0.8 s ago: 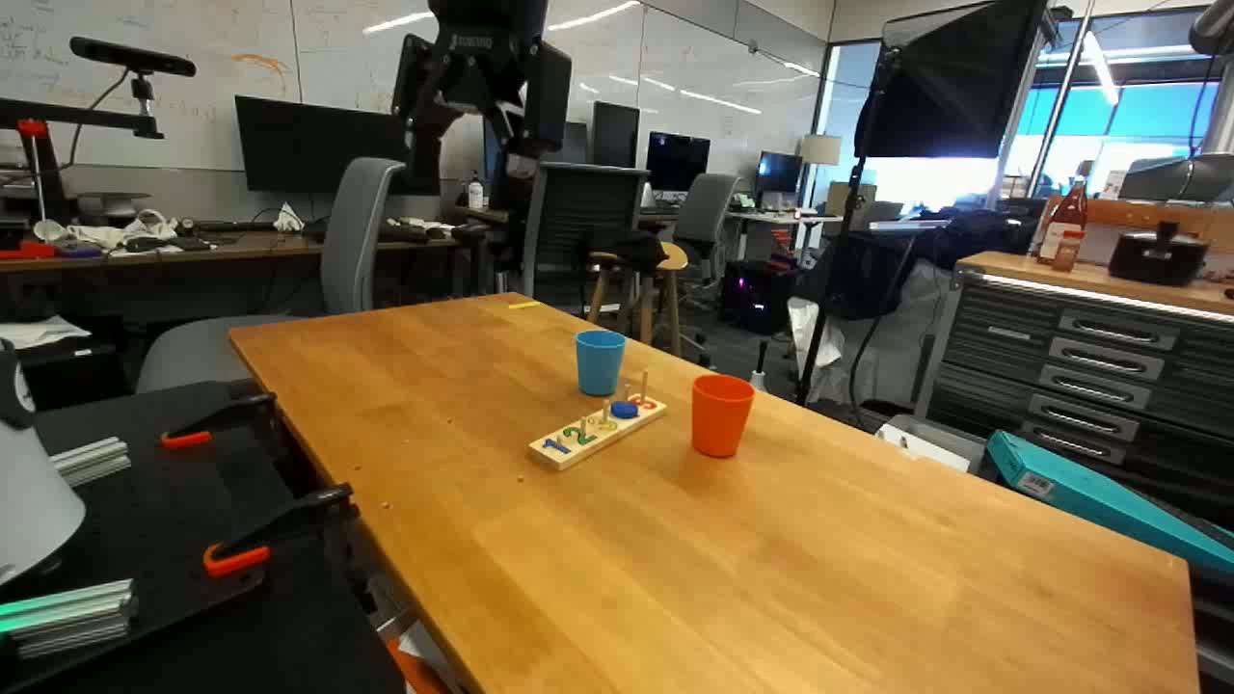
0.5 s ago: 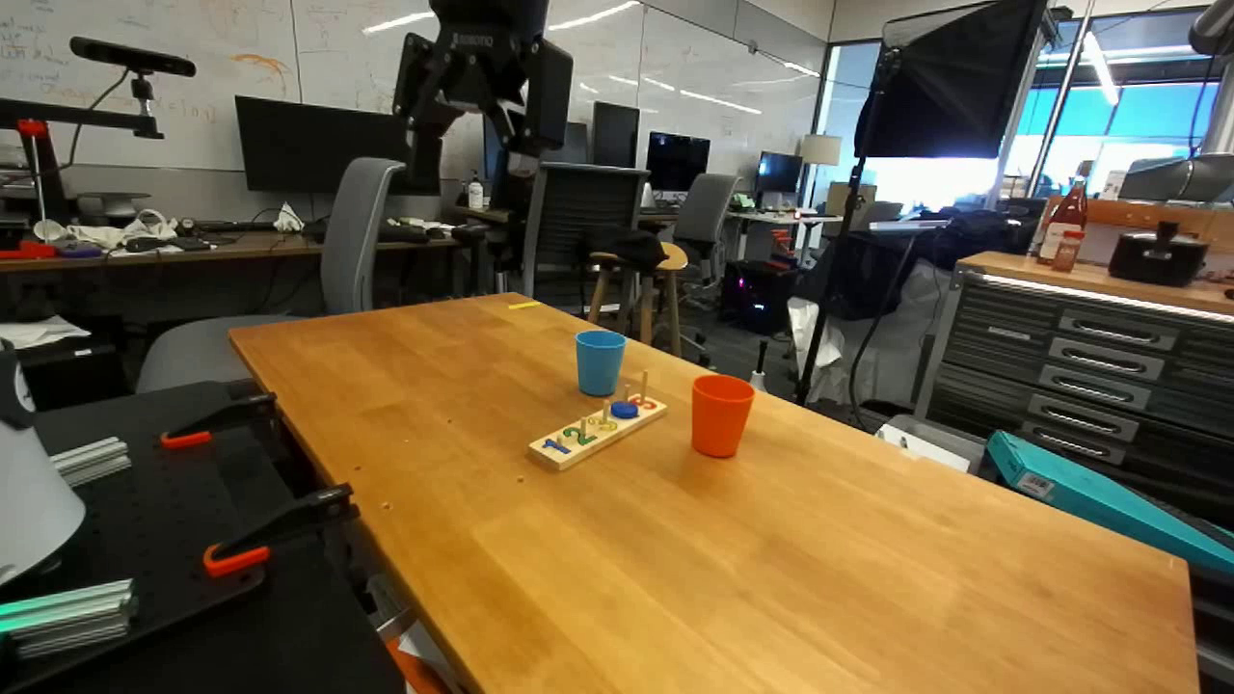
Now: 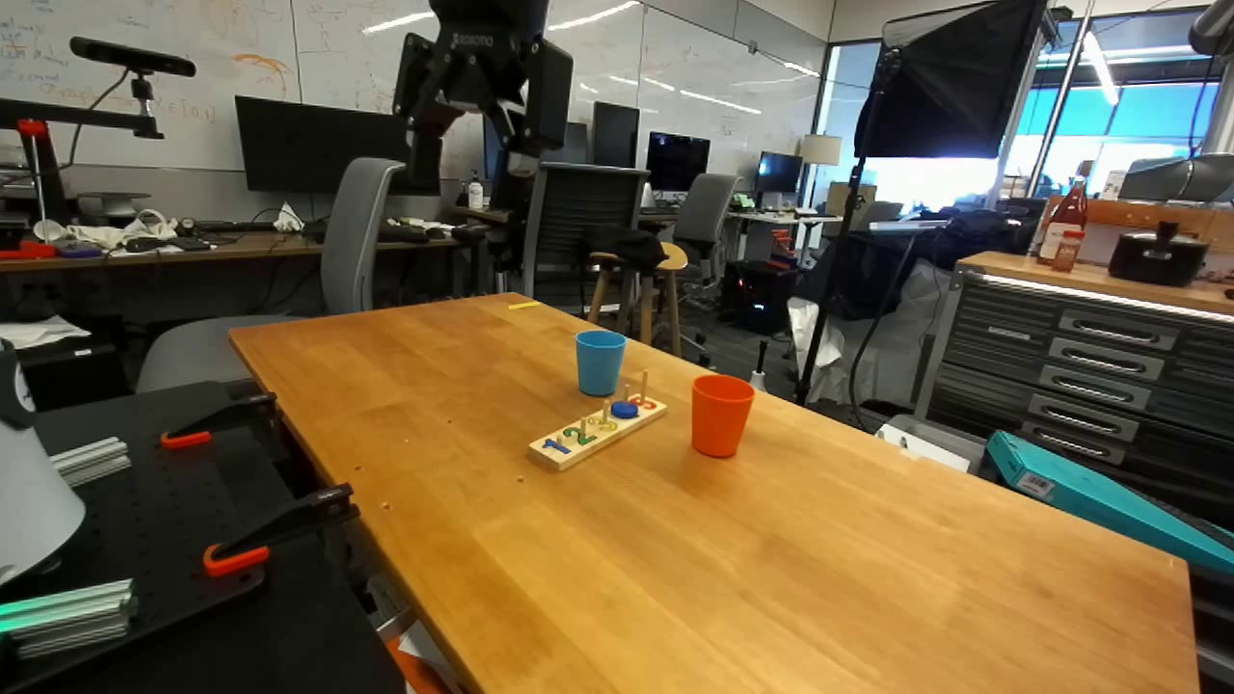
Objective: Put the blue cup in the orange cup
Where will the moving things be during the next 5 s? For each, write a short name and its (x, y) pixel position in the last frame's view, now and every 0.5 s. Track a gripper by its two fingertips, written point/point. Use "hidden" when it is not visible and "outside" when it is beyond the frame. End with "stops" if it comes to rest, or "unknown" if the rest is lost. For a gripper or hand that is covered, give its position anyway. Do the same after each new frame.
blue plastic cup: (600, 362) (600, 362) (600, 362) (600, 362) (600, 362) (600, 362) (600, 362) (600, 362) (601, 364) (613, 358) (671, 329)
gripper: (503, 213)/(425, 191) (503, 213)/(425, 191) (503, 213)/(425, 191) (519, 238)/(440, 224) (548, 277)/(481, 273) (589, 304)/(532, 302) (605, 323)/(552, 321) (605, 337)/(555, 334) (589, 366)/(569, 364) (593, 361)/(590, 360) (641, 321)/(639, 321)

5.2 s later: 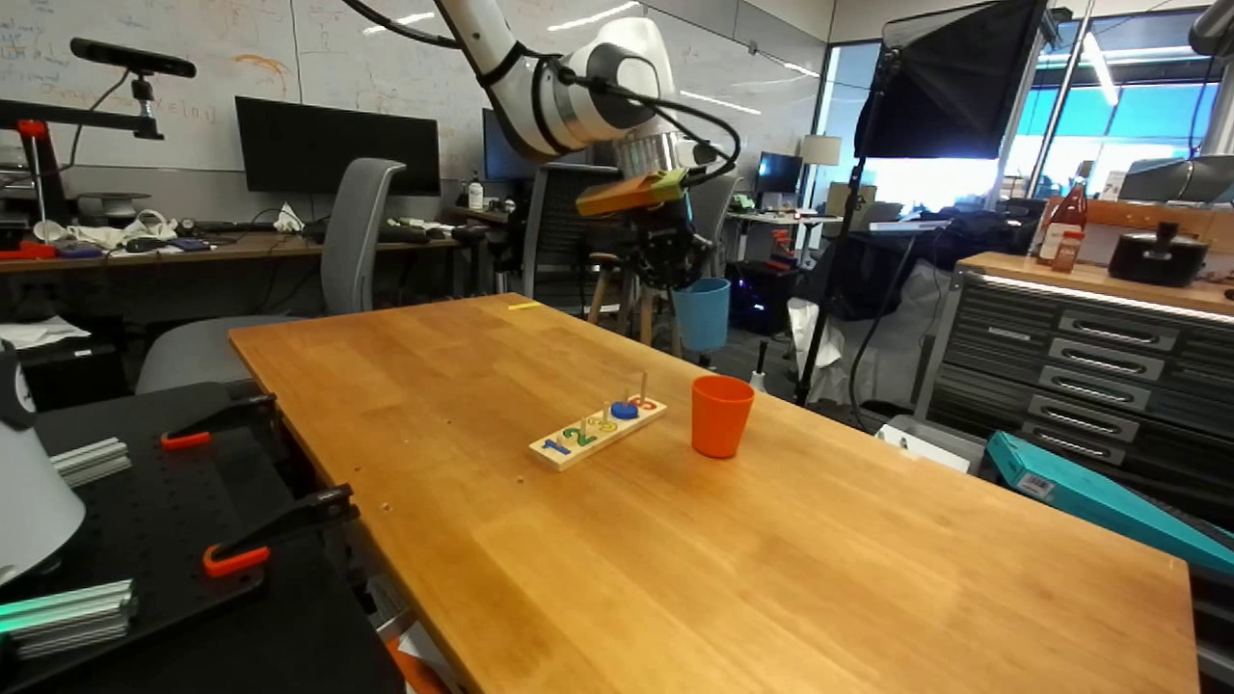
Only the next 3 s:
blue plastic cup: (702, 314) (720, 332) (738, 349) (714, 357) (717, 355) (725, 353) (725, 393)
gripper: (681, 315)/(678, 315) (755, 337)/(752, 338) (716, 352)/(713, 352) (692, 356)/(689, 357) (695, 354)/(692, 354) (703, 353)/(700, 353) (716, 355)/(684, 354)

